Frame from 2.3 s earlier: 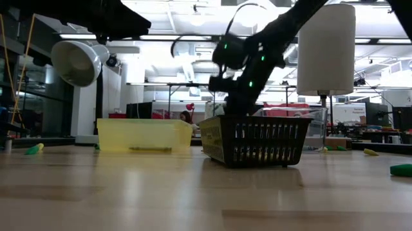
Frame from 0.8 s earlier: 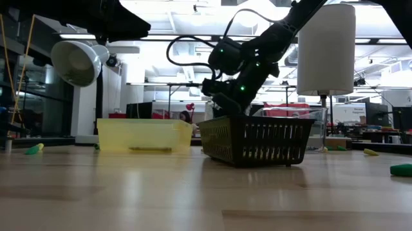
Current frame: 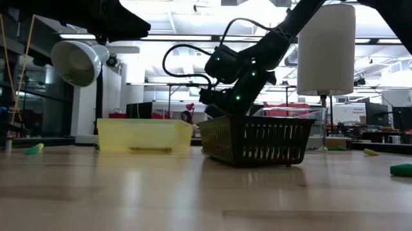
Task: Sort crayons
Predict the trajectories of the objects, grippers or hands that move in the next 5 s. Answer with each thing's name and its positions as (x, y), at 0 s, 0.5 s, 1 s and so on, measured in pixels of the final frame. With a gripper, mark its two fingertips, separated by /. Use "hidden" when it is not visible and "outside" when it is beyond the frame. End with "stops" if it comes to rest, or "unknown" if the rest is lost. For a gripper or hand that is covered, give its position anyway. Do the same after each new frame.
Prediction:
yellow crayon: hidden hidden (219, 117) (225, 93) (236, 51) (218, 36) (131, 19) hidden hidden hidden hidden
robot's left gripper: (148, 32)/(150, 27) (148, 32)/(150, 27) (141, 32)/(145, 28) (136, 40)/(139, 36) (148, 37)/(146, 31) (149, 34)/(150, 27) (150, 24)/(148, 13) outside outside outside outside
robot's right gripper: (210, 154)/(213, 153) (219, 158)/(220, 158) (216, 137)/(216, 137) (226, 86)/(226, 86) (226, 39)/(226, 39) (222, 19)/(222, 19) outside outside outside outside outside

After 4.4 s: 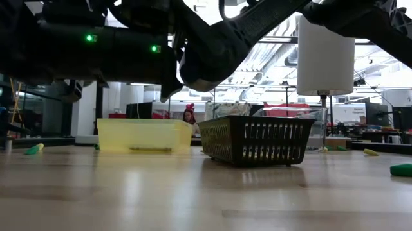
robot's left gripper: outside outside outside outside outside (142, 13)/(139, 1) (145, 17)/(143, 6) (144, 18)/(142, 7) (144, 15)/(139, 2) outside (18, 22)/outside
robot's right gripper: outside outside (4, 69)/(26, 74) (110, 73)/(116, 70) (226, 56)/(230, 53) (256, 11)/(259, 21) (256, 13)/(259, 23) (256, 13)/(259, 23) (256, 13)/(259, 23) (255, 17)/(258, 26) (255, 18)/(258, 28)

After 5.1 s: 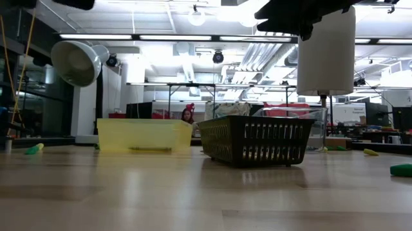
yellow crayon: hidden hidden hidden hidden hidden (56, 125) (154, 31) (182, 35) (183, 46) (183, 55) (218, 62)
robot's left gripper: outside outside outside outside outside (51, 162)/(51, 162) outside (184, 27)/(184, 27) (187, 41)/(187, 41) (187, 47)/(187, 47) (215, 41)/(215, 41)
robot's right gripper: (255, 17)/(258, 28) (255, 17)/(258, 28) (255, 17)/(257, 28) (255, 17)/(257, 28) (255, 17)/(257, 28) (255, 17)/(257, 27) (255, 17)/(258, 28) (257, 24)/(259, 33) (257, 25)/(260, 34) (257, 26)/(260, 35) (254, 30)/(258, 38)

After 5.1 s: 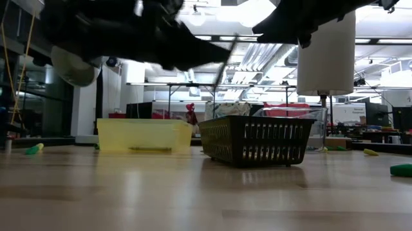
black slotted basket: (256, 141) (256, 141) (256, 141) (256, 141) (256, 141) (256, 141) (256, 141) (255, 141) (251, 141) (247, 141) (247, 141)
yellow crayon: (225, 63) (250, 89) hidden hidden hidden hidden hidden hidden hidden hidden hidden
robot's left gripper: (228, 54)/(228, 54) (256, 77)/(256, 77) (246, 79)/(251, 81) (209, 71)/(209, 69) (194, 73)/(194, 73) (192, 75)/(192, 75) (177, 56)/(177, 56) (173, 46)/(173, 46) stops
robot's right gripper: (254, 32)/(257, 40) (255, 35)/(258, 43) (255, 35)/(259, 43) (260, 48)/(264, 56) (262, 51)/(266, 59) (287, 113)/(289, 117) (299, 129)/(299, 129) (295, 136)/(295, 136) (289, 124)/(289, 124) (284, 121)/(284, 121) (247, 115)/(247, 115)

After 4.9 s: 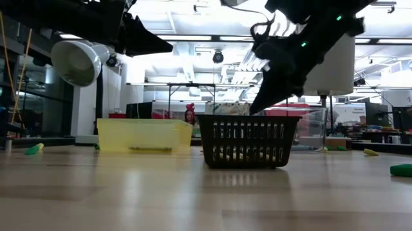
yellow crayon: hidden hidden hidden hidden hidden hidden hidden hidden (245, 94) (239, 74) (224, 59)
robot's left gripper: (172, 48)/(172, 48) (161, 45)/(161, 45) (135, 38)/(135, 38) (129, 42)/(129, 42) (129, 42)/(129, 42) (129, 42)/(129, 42) (130, 40)/(130, 40) (129, 39)/(129, 39) (124, 32)/(124, 32) stops
robot's right gripper: (252, 112)/(252, 112) (220, 103)/(220, 103) (215, 113)/(216, 114) (223, 138)/(222, 137) (226, 153)/(225, 152) (226, 154)/(226, 153) (227, 159)/(227, 159) (217, 108)/(217, 108) (227, 85)/(227, 85) (231, 71)/(231, 71) (212, 54)/(212, 54)

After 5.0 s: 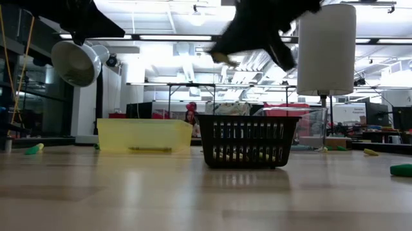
yellow crayon: (224, 59) (236, 105) hidden hidden hidden hidden hidden hidden hidden hidden hidden
robot's left gripper: (125, 34)/(125, 34) (125, 33)/(125, 33) (125, 33)/(125, 33) (125, 33)/(125, 33) (125, 34)/(125, 34) (125, 34)/(125, 34) (127, 42)/(127, 42) (130, 35)/(130, 35) stops
robot's right gripper: (212, 54)/(212, 54) (229, 102)/(229, 102) (227, 104)/(234, 110) (219, 38)/(225, 47) (220, 50)/(223, 51) (220, 63)/(223, 65) (218, 71)/(222, 73) (209, 120)/(211, 120) (231, 137)/(229, 135) (237, 155)/(235, 153) (239, 159)/(238, 158)

